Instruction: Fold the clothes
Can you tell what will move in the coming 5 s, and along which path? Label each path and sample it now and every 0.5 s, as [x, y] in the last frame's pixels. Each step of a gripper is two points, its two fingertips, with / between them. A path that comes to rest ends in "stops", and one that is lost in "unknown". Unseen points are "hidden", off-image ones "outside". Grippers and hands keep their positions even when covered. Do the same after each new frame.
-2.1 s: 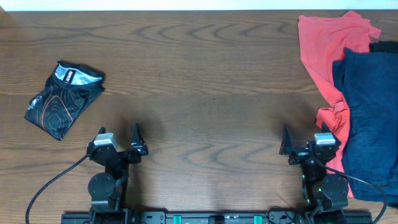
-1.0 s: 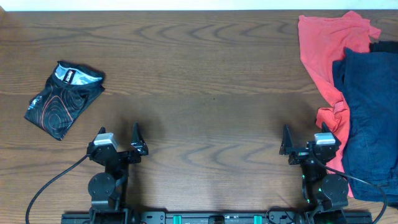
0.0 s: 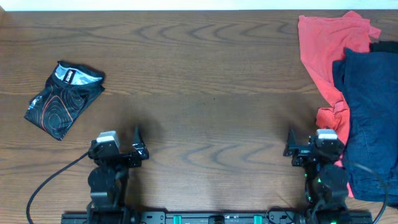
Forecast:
navy blue shorts: [372, 124] [372, 124] [372, 124] [372, 123] [372, 122] [372, 122] [372, 122] [357, 120] [342, 118] [311, 115] [289, 113]
robot's left gripper: [108, 134]/[138, 129] [107, 133]/[139, 127] [116, 130]/[146, 124] [116, 130]/[146, 124] [116, 130]/[146, 124] [116, 129]/[146, 124] [116, 129]/[146, 124] [116, 129]/[147, 124] [116, 129]/[147, 124] [116, 129]/[147, 124] [135, 126]/[161, 120]
robot's right gripper: [291, 128]/[326, 128] [298, 122]/[333, 123] [327, 119]/[360, 127] [352, 126]/[379, 139] [359, 139]/[369, 144] [361, 132]/[373, 138] [364, 134]/[364, 134] [359, 119]/[359, 119] [284, 110]/[284, 110] [214, 93]/[220, 89] [257, 80]/[288, 75]

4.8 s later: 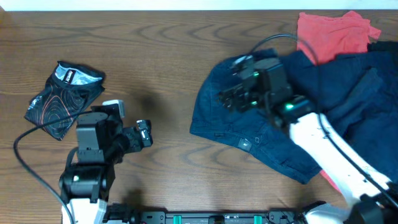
navy blue shorts: [292, 114] [284, 113] [284, 113] [260, 107] [200, 91] [186, 88] [186, 88] [179, 99] [177, 103] stops
robot's left gripper: [121, 128]/[150, 122] [159, 130]/[182, 121] [192, 124]/[211, 116] [180, 107]/[181, 107] [123, 99]/[140, 81] [152, 161]/[172, 141] [169, 153]/[171, 151] [156, 165]/[156, 164] [146, 166]/[146, 165] stops
robot's right gripper: [222, 92]/[249, 81] [280, 91]/[312, 92] [287, 95]/[320, 98] [288, 97]/[321, 101] [290, 99]/[323, 103] [289, 107]/[321, 111] [289, 107]/[321, 111] [277, 121]/[305, 135] [254, 139]/[273, 156] [258, 138]/[266, 149] [261, 140]/[266, 147]

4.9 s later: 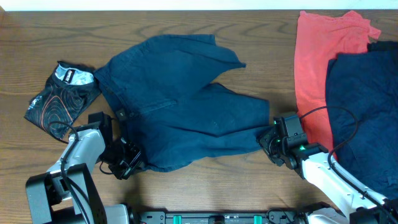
navy blue shorts: [177, 104] [177, 104] [188, 108] [199, 112] [187, 129] [177, 136] [177, 136] [177, 132] [177, 117] [167, 111] [154, 113]
robot's left gripper: [146, 168]/[146, 167] [146, 169]/[147, 169] [147, 163]/[148, 163] [148, 157]/[149, 157] [122, 147]/[123, 146] [122, 146]/[123, 145] [122, 146]/[123, 145] [120, 143]/[120, 143] [116, 140]/[116, 139] [101, 144]/[101, 143] [84, 134]/[85, 134]
robot's right gripper: [259, 138]/[266, 148] [263, 140]/[263, 140] [285, 121]/[285, 121] [325, 94]/[325, 94] [324, 61]/[326, 61] [255, 88]/[271, 91] [225, 97]/[240, 103] [233, 98]/[233, 98] [244, 62]/[244, 62] [216, 48]/[216, 48] [196, 56]/[196, 56]

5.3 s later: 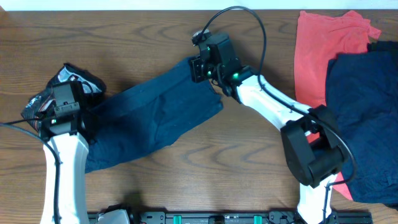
navy blue shorts: [149, 115] [144, 112] [147, 113] [159, 113] [179, 111] [198, 109] [209, 108] [202, 110] [191, 110] [180, 110] [178, 110]
robot's left gripper: [79, 132]/[81, 130] [66, 138]/[75, 121] [85, 147]/[94, 133] [109, 147]/[120, 135] [127, 137]/[149, 125] [123, 126]/[147, 112] [137, 132]/[155, 120] [145, 129]/[145, 128] [136, 111]/[137, 111] [135, 94]/[136, 94] [136, 93]/[136, 92]
robot's right gripper: [189, 61]/[189, 61] [193, 73]/[201, 70] [204, 106]/[210, 103] [236, 117]/[242, 116] [277, 114]/[283, 115] [280, 109]/[291, 109] [279, 93]/[290, 94] [255, 89]/[259, 89] [203, 113]/[205, 112] [162, 142]/[165, 139] [216, 97]/[221, 94]

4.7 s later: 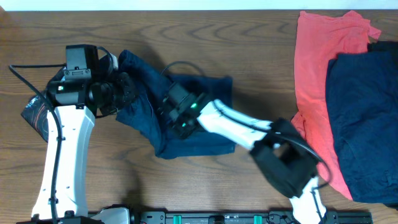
navy blue shorts: [177, 111] [179, 109] [184, 110] [191, 111] [197, 113] [201, 114] [203, 116] [209, 114] [218, 105] [221, 105] [224, 106]
robot's left gripper: [136, 93]/[136, 93] [136, 92]/[136, 91] [166, 86]/[166, 86] [193, 99]/[194, 98] [191, 99]/[204, 95] [165, 84]/[182, 77] [164, 108]/[181, 102] [168, 141]/[184, 137] [172, 133]/[196, 129] [175, 78]/[201, 81] [194, 88]/[214, 92]
robot's right gripper: [177, 129]/[181, 126] [235, 101]/[240, 99] [225, 124]/[229, 122] [222, 127]/[227, 125] [246, 123]/[252, 122] [242, 97]/[248, 95] [211, 133]/[216, 131] [221, 143]/[227, 142] [247, 100]/[258, 98] [244, 86]/[262, 83] [244, 92]/[263, 88]

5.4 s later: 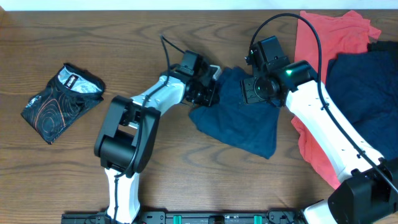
navy blue shorts: [238, 113] [159, 74] [113, 68] [85, 73] [88, 80] [88, 88] [86, 87] stops
robot's left gripper: [216, 99]/[217, 99] [136, 56]/[137, 55] [58, 62]/[59, 61] [60, 62]/[61, 62] [47, 81]/[61, 71] [52, 84]/[66, 73] [94, 80]/[110, 71] [144, 108]/[173, 108] [133, 112]/[164, 115] [123, 116]/[157, 122] [123, 116]/[157, 122]
robot's right gripper: [244, 93]/[263, 89] [247, 96]/[266, 92] [247, 96]/[266, 92] [247, 96]/[267, 93] [247, 96]/[267, 93] [247, 96]/[267, 93] [242, 87]/[266, 85] [273, 84]/[301, 90] [274, 93]/[308, 97] [295, 126]/[331, 131] [295, 146]/[332, 151]

